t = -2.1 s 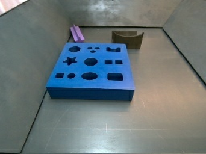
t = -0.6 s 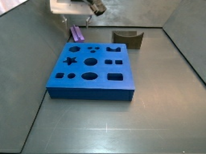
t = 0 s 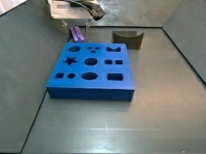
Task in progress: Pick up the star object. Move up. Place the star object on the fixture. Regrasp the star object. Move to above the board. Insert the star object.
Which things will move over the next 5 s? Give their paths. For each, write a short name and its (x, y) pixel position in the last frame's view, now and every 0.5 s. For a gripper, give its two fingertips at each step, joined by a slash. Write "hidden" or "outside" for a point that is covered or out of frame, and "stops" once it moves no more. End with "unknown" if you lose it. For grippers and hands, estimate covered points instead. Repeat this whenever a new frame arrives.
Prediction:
purple star peg: (77, 34) (78, 34) (78, 34) (80, 34) (81, 34) (82, 33) (81, 27) (81, 20) (80, 12) (79, 3) (80, 1)
gripper: (86, 33)/(69, 33) (90, 35)/(73, 35) (90, 37)/(74, 38) (86, 38)/(78, 38) (85, 37)/(78, 37) (86, 35)/(79, 36) (85, 29)/(77, 29) (85, 23)/(77, 23) (85, 15)/(76, 15) (84, 4)/(75, 4) outside

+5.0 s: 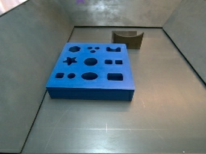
purple star peg: (80, 1) (87, 1) (95, 2) (105, 2) (112, 2) (119, 2) (125, 4) (128, 10) (130, 17) (130, 24) (129, 30)
gripper: outside (93, 1)/(83, 1) (102, 2)/(92, 2) (111, 3)/(101, 4) (118, 3)/(108, 4) (125, 3)/(115, 4) (133, 3)/(122, 4) (135, 10)/(125, 10) (133, 27)/(124, 27) (133, 35)/(125, 35) (139, 33)/(120, 33)

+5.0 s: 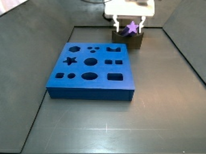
gripper: (139, 33)/(120, 33) (143, 19)/(122, 19) (148, 5)/(125, 4) outside outside outside outside outside outside outside (143, 17)/(122, 17)

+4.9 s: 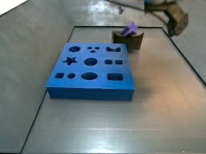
purple star peg: (129, 30) (129, 30) (129, 24) hidden hidden hidden hidden (108, 1) (107, 3) (104, 6) (95, 9)
gripper: (144, 14)/(122, 14) (141, 28)/(121, 29) (136, 26)/(127, 26) (136, 9)/(126, 7) outside outside outside outside outside outside outside

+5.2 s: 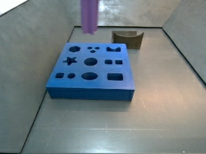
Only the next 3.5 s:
purple star peg: (89, 10) (74, 22) (73, 31) (66, 35) (66, 36) (66, 36) (67, 40) (69, 51)
gripper: outside (82, 8)/(68, 6) (81, 23)/(70, 19) (71, 27)/(61, 22) (71, 28)/(62, 24) (71, 29)/(63, 24) (72, 31)/(63, 27) (75, 46)/(65, 42)

